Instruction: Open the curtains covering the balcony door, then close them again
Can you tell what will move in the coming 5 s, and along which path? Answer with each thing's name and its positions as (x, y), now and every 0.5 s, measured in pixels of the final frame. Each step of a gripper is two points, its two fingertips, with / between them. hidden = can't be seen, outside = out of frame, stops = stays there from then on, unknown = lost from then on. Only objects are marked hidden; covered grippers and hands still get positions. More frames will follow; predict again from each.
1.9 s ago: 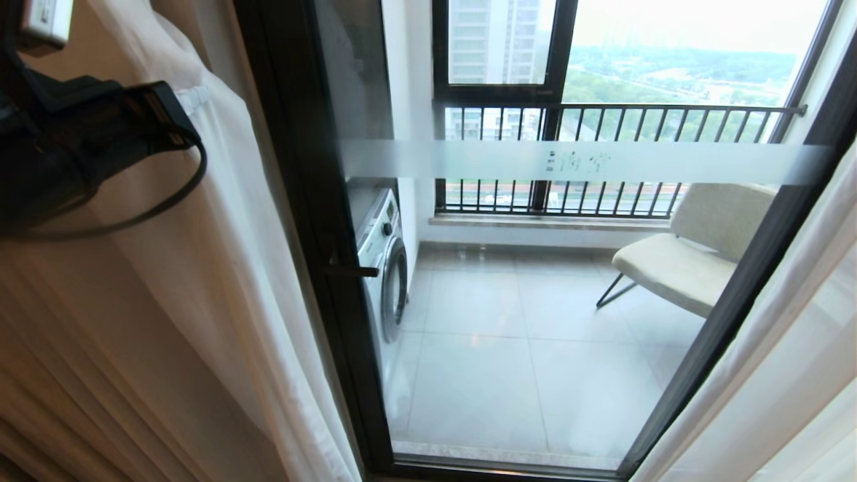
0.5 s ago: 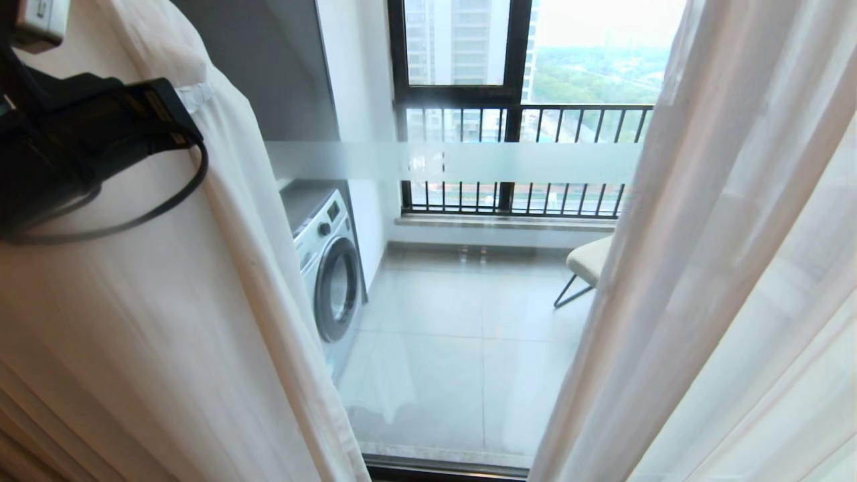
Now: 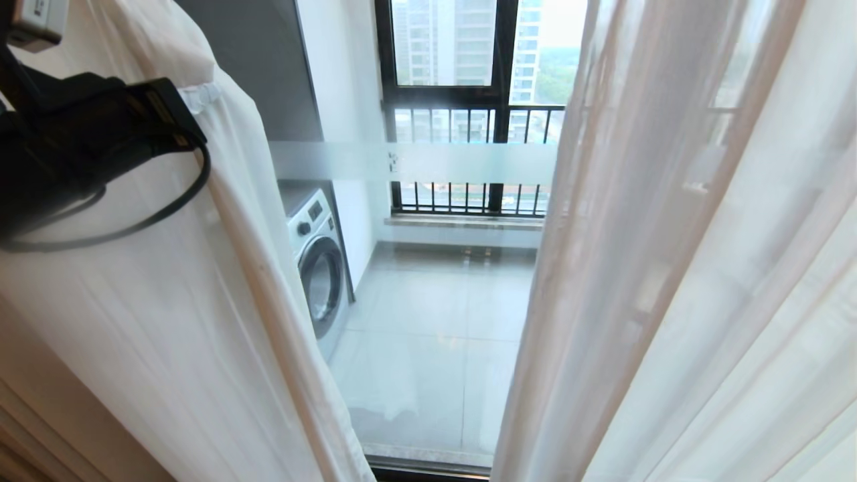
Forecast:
white sheer curtain: (167, 254) (164, 252) (161, 252) (157, 252) (151, 252) (149, 252) (148, 252) (151, 254) (162, 253) (190, 246) (221, 241)
brown heavy curtain: (32, 442) (27, 448) (17, 461) (13, 463) (17, 459) (17, 461) (15, 464) (13, 467) (14, 466) (17, 460) (20, 455)
left gripper: (221, 94)/(218, 88) (226, 94)/(223, 88) (229, 95)/(226, 89) (230, 94)/(228, 89) (229, 93)/(227, 87) (228, 92)/(225, 87) (227, 91)/(225, 86) (227, 75)/(224, 69) (242, 39)/(238, 34) (327, 18)/(322, 16) (419, 5)/(414, 5)

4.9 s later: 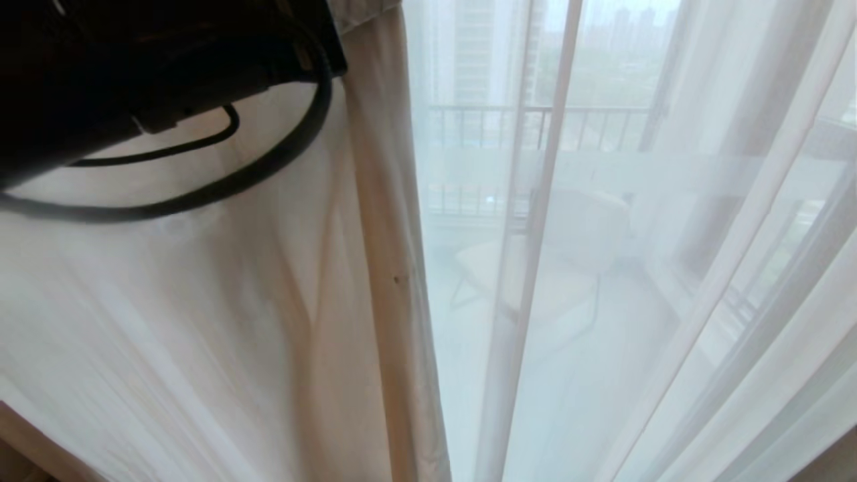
white sheer curtain: (214, 241) (264, 239) (271, 239) (255, 241) (208, 248) (176, 251) (169, 252) (165, 253) stops
left gripper: (400, 0)/(395, 0) (543, 37)/(538, 34) (547, 61)/(541, 57) (481, 79)/(476, 74) (300, 86)/(292, 75) (210, 123)/(175, 99) (200, 128)/(160, 115) (186, 146)/(147, 144) (141, 185)/(83, 195) (99, 231)/(37, 249) (67, 278)/(21, 300)

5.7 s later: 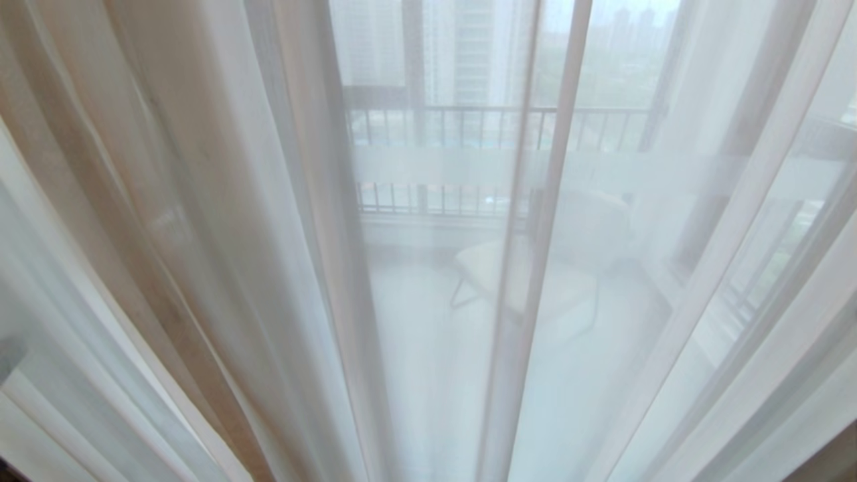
white sheer curtain: (161, 254) (161, 254) (161, 254) (161, 254) (161, 254) (161, 254) (164, 253) (186, 246) (207, 243) (220, 241) (233, 241)
left gripper: (24, 340)/(0, 368) (29, 407)/(0, 436) outside outside outside outside outside outside outside outside outside

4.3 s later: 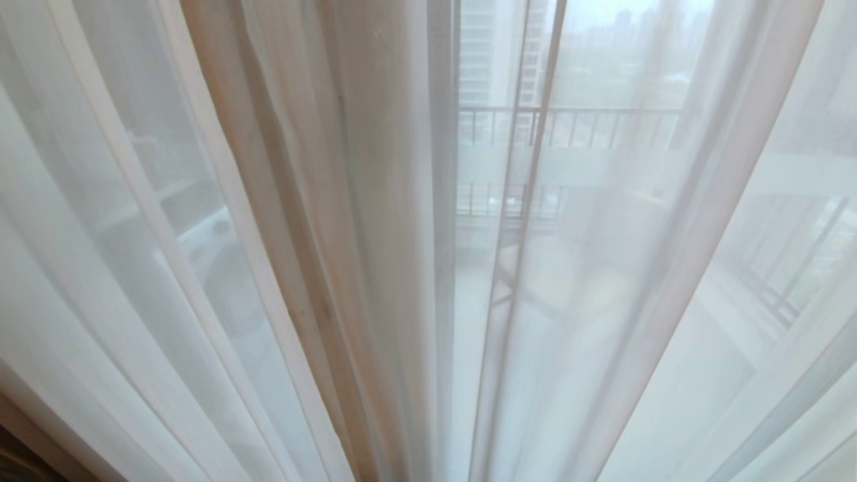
white sheer curtain: (218, 241) (222, 241) (245, 241) (281, 238) (319, 233) (364, 230) (408, 230) (434, 232) (453, 234) stops

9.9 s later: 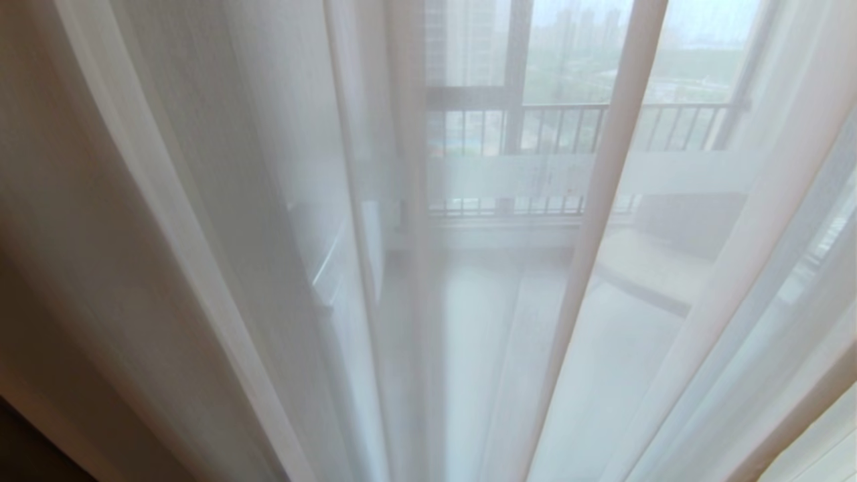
brown heavy curtain: (32, 453) (32, 453) (32, 453) (32, 453) (32, 453) (32, 453) (40, 440) (49, 428) (64, 409) (86, 366) (114, 302)
left gripper: outside outside outside outside outside outside outside outside outside (17, 107)/(13, 99) (115, 102)/(111, 95)

